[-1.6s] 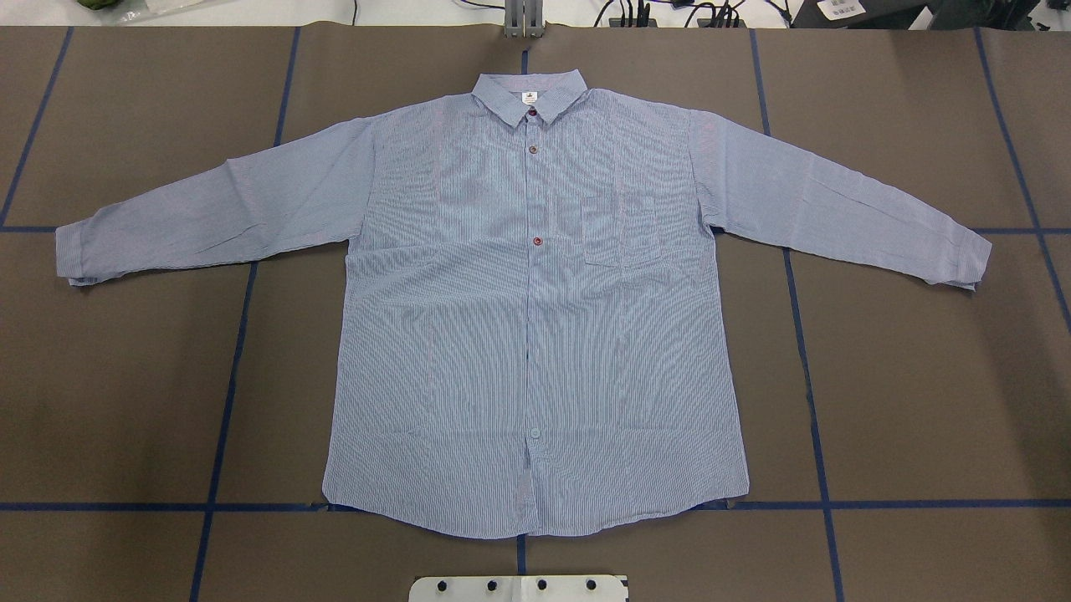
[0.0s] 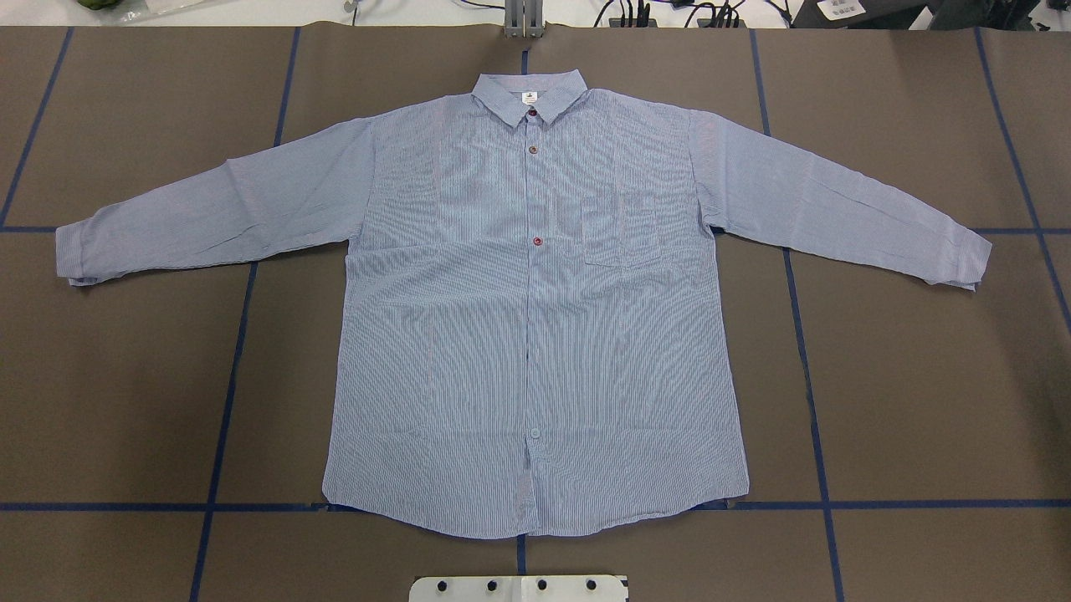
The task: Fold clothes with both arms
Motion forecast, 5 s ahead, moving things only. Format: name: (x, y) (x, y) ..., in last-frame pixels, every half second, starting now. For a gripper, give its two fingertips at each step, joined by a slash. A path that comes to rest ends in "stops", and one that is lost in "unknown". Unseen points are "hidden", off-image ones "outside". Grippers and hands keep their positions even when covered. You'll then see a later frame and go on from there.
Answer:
light blue striped shirt: (530, 293) (530, 293) (530, 293) (530, 293) (530, 293) (530, 293) (530, 293) (530, 292) (528, 291) (517, 295) (506, 298)
robot's right gripper: outside (1004, 281)/(1059, 280) (972, 274)/(1026, 275) (961, 272)/(1006, 273) (956, 277)/(996, 279) (963, 281)/(983, 282) (971, 283)/(977, 283) (967, 274)/(968, 274) (930, 229)/(930, 229) (819, 158)/(819, 158) (670, 116)/(671, 117)

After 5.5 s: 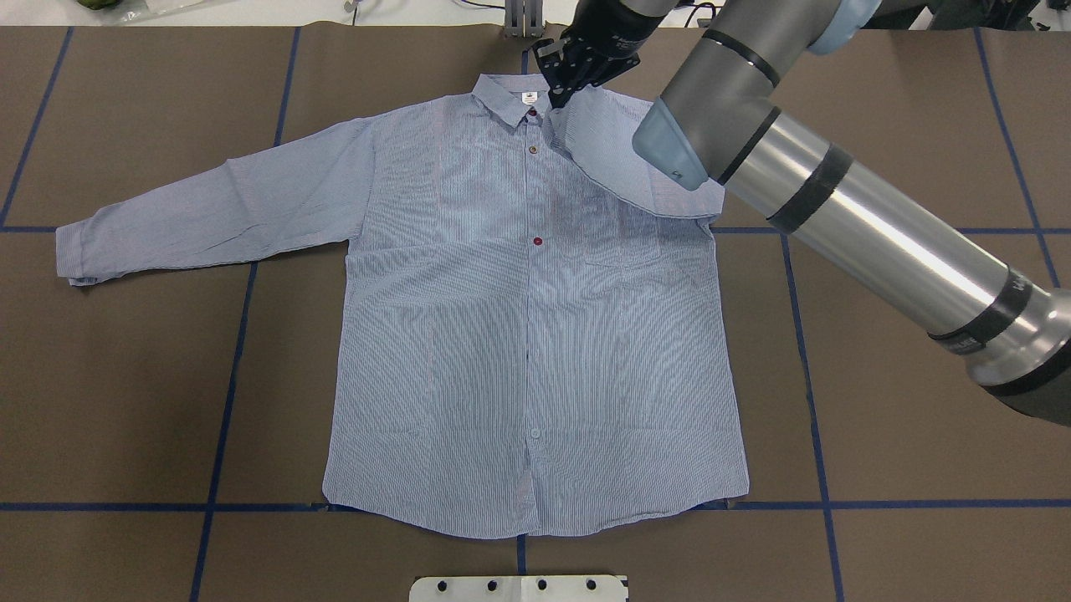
robot's left gripper: outside outside outside outside outside outside outside outside outside/(27, 204) (24, 245)/(71, 226) (45, 253)/(77, 239)
robot's right gripper: (554, 102)/(555, 102) (509, 111)/(510, 111) (483, 142)/(484, 142) (463, 162)/(463, 162) (456, 174)/(456, 174) (419, 198)/(443, 190) (378, 195)/(441, 183) (404, 175)/(474, 169) (530, 155)/(602, 153) (622, 153)/(691, 148) (644, 151)/(713, 147)

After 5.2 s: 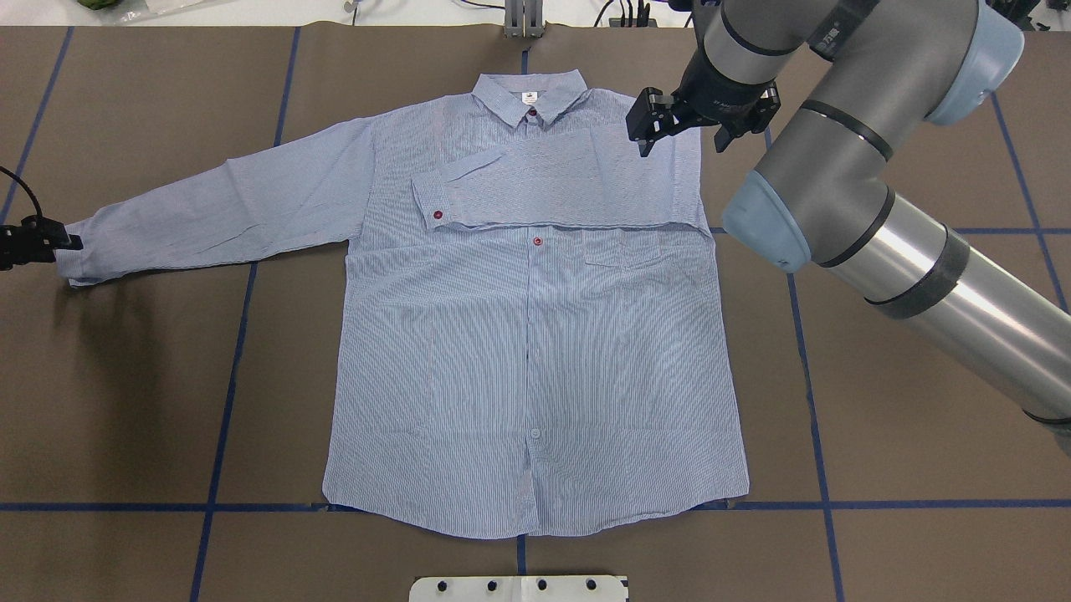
light blue striped shirt: (495, 301) (495, 301) (495, 301) (495, 301) (501, 301) (511, 304) (523, 308) (535, 312) stops
robot's left gripper: (52, 254)/(78, 243) (56, 255)/(79, 246) (62, 254)/(72, 250) (73, 249)/(74, 249) (118, 211)/(118, 211) (222, 129)/(223, 128) (390, 85)/(390, 84) (509, 33)/(510, 32) (550, 68)/(550, 68) (590, 133)/(590, 132) (642, 200)/(644, 199)
robot's right gripper: (644, 151)/(713, 147) (644, 151)/(714, 146) (645, 151)/(714, 147) (652, 156)/(721, 151) (711, 178)/(778, 169) (802, 196)/(867, 179) (900, 210)/(964, 190) (941, 222)/(1003, 201) stops

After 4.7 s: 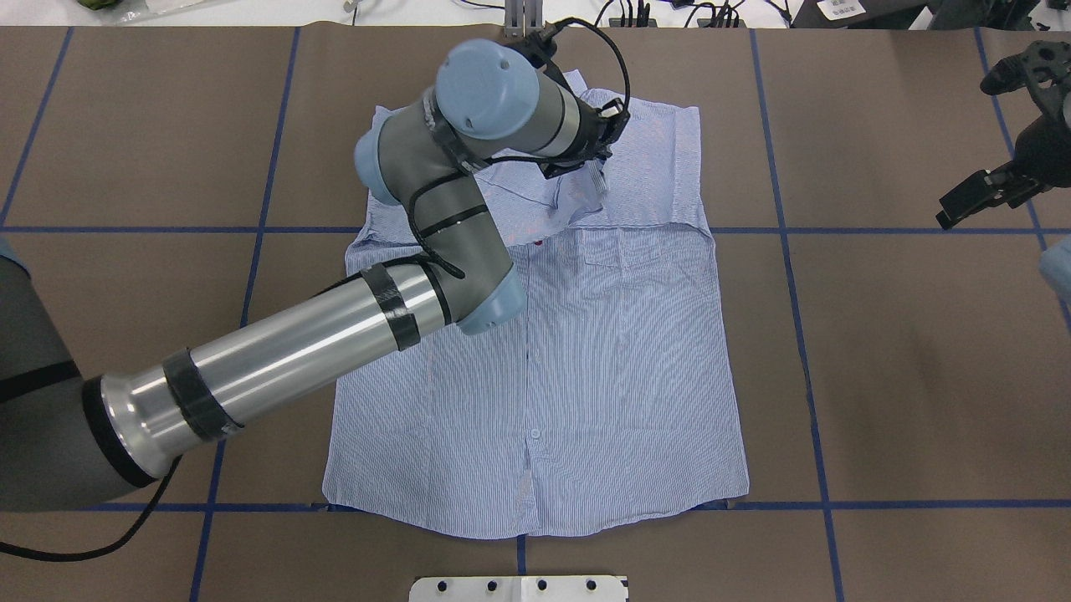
robot's left gripper: (606, 156)/(606, 156) (650, 207)/(664, 199) (621, 218)/(677, 186) (503, 242)/(563, 217) (388, 265)/(451, 251) (343, 278)/(407, 266) stops
robot's right gripper: (943, 223)/(1006, 203) (942, 223)/(1005, 203) (931, 223)/(993, 206) (863, 251)/(925, 247) (763, 352)/(828, 354) (714, 435)/(779, 437) (710, 465)/(772, 466) (711, 474)/(767, 475) (713, 482)/(757, 482) stops

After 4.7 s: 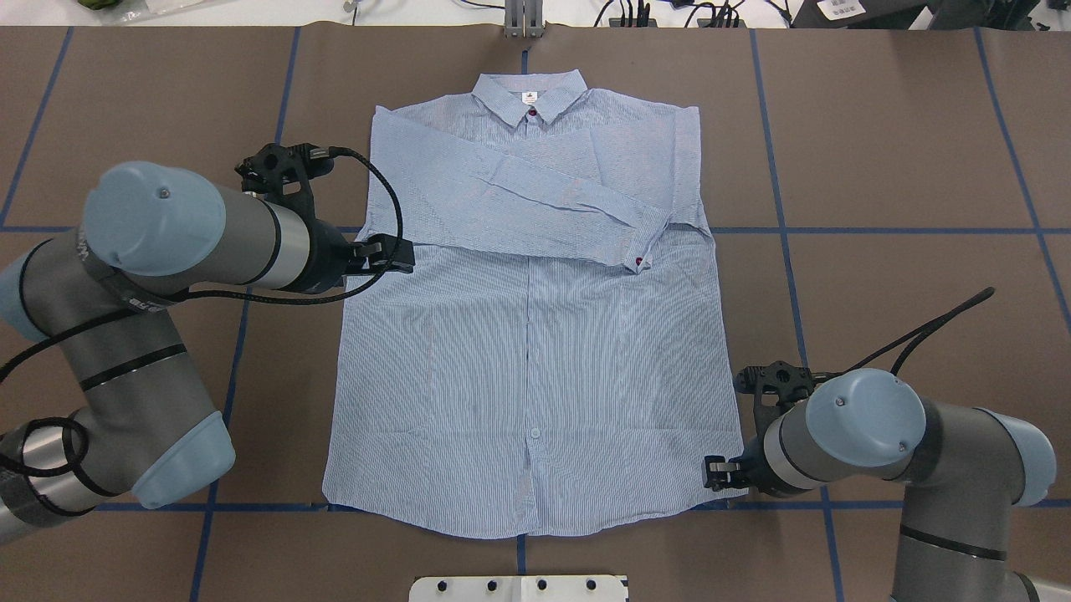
robot's left gripper: (344, 277)/(407, 266) (344, 277)/(407, 266) (343, 277)/(407, 265) (342, 275)/(405, 264) (340, 274)/(403, 263) (329, 320)/(391, 305) (338, 446)/(398, 424) (325, 494)/(384, 471) (318, 499)/(375, 477) (321, 505)/(373, 485) (324, 507)/(371, 489)
robot's right gripper: (715, 484)/(757, 484) (718, 483)/(756, 484) (722, 485)/(754, 485) (737, 486)/(739, 486) (733, 478)/(734, 479) (727, 464)/(728, 464) (721, 456)/(722, 456) stops

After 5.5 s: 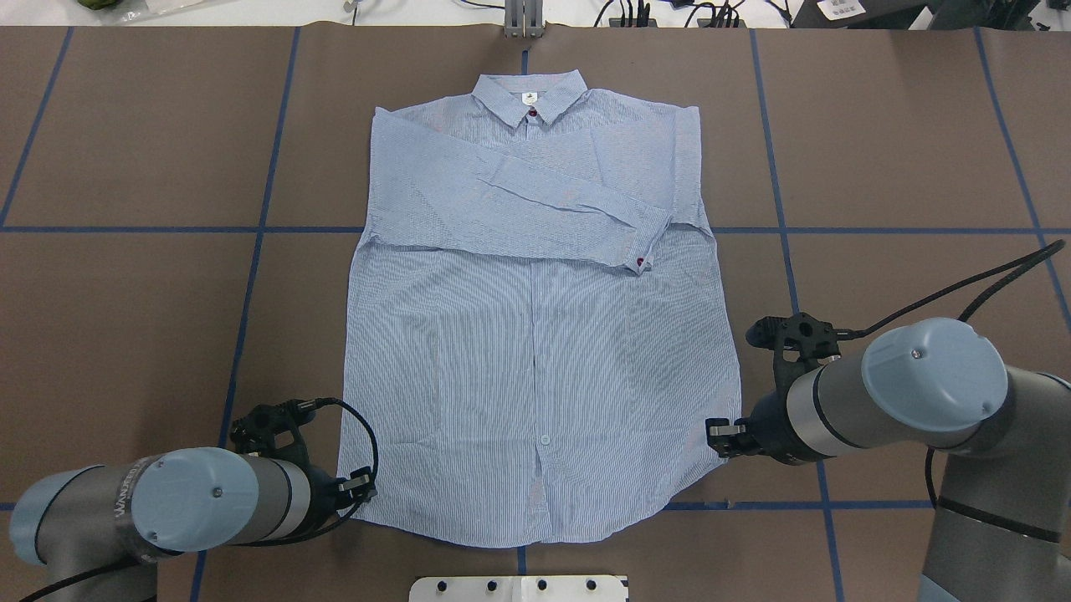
light blue striped shirt: (539, 318) (539, 318) (537, 318) (533, 318) (527, 322) (525, 318) (525, 320) (524, 329) (526, 357) (528, 389) (527, 391)
robot's left gripper: (331, 505)/(366, 492) (348, 499)/(350, 498) (350, 498)/(351, 497) (337, 502)/(338, 501) (321, 517)/(323, 516) (310, 518)/(312, 518) (316, 517)/(317, 517) (321, 528)/(322, 527) (321, 556)/(323, 555) outside (311, 599)/(312, 599)
robot's right gripper: (721, 449)/(722, 449) (722, 449)/(724, 449) (722, 446)/(723, 446) (737, 418)/(738, 418) (755, 421)/(756, 421) (759, 423)/(760, 423) (758, 423)/(759, 423) (758, 424)/(760, 424) (766, 467)/(767, 468) (776, 500)/(777, 500) (770, 462)/(772, 462)

